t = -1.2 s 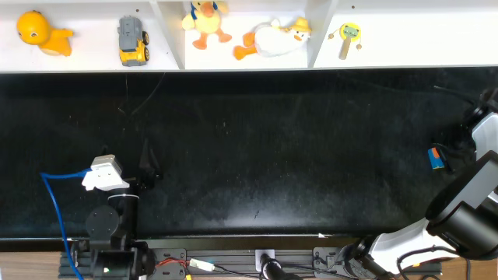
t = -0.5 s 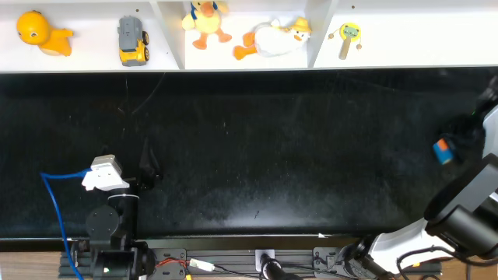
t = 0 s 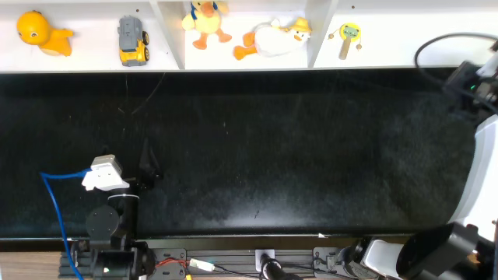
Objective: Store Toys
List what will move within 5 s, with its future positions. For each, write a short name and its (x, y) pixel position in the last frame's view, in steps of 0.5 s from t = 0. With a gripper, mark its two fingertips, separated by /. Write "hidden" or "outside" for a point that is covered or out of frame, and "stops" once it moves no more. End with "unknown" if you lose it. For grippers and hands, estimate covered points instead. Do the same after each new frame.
Rubik's cube: hidden hidden hidden (433, 34) (424, 32) stops
robot's right gripper: (452, 79)/(472, 90) (451, 52)/(475, 56) (437, 41)/(459, 42) (421, 31)/(441, 31) (412, 27)/(432, 27) (402, 44)/(439, 47) (394, 72)/(437, 70) (379, 107)/(428, 99) (381, 110)/(431, 102) (352, 116)/(400, 99) (350, 124)/(399, 118)

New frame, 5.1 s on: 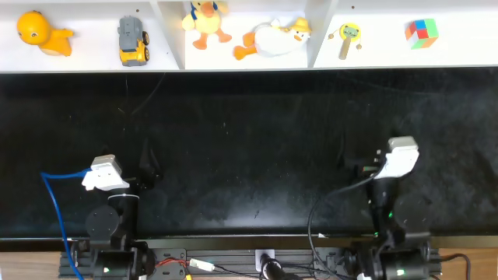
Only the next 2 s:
robot's right gripper: (345, 131)/(391, 126) (331, 143)/(370, 139) stops

